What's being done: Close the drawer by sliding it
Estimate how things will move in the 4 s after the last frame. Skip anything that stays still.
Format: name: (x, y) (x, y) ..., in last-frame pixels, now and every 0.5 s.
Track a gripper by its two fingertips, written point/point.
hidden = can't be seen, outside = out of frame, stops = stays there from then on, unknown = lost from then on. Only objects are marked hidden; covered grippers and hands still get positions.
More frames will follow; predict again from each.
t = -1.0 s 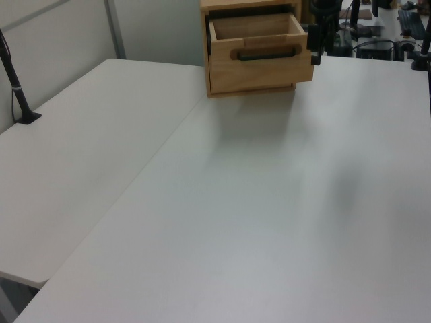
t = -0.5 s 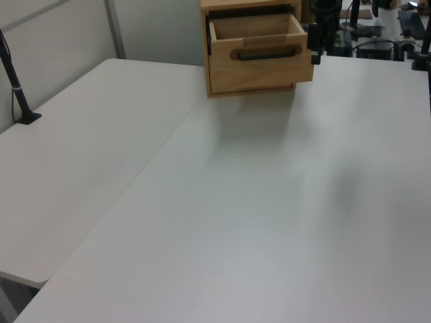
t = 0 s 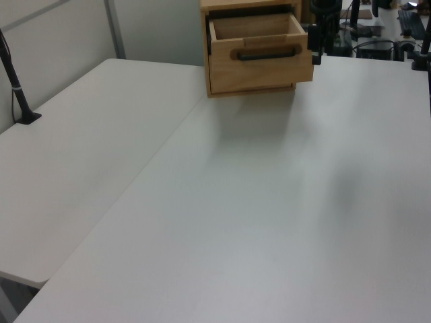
wooden drawer with black handle: (261, 51) (261, 51) (261, 51) (259, 47) (256, 39) (253, 32) stops
gripper: (329, 55)/(317, 65) (317, 64)/(312, 66) (290, 70)/(287, 71) (267, 67)/(264, 67) (263, 47)/(261, 47) (264, 36)/(262, 36) (265, 34)/(263, 33) (262, 32)/(260, 32) (283, 53)/(278, 56)

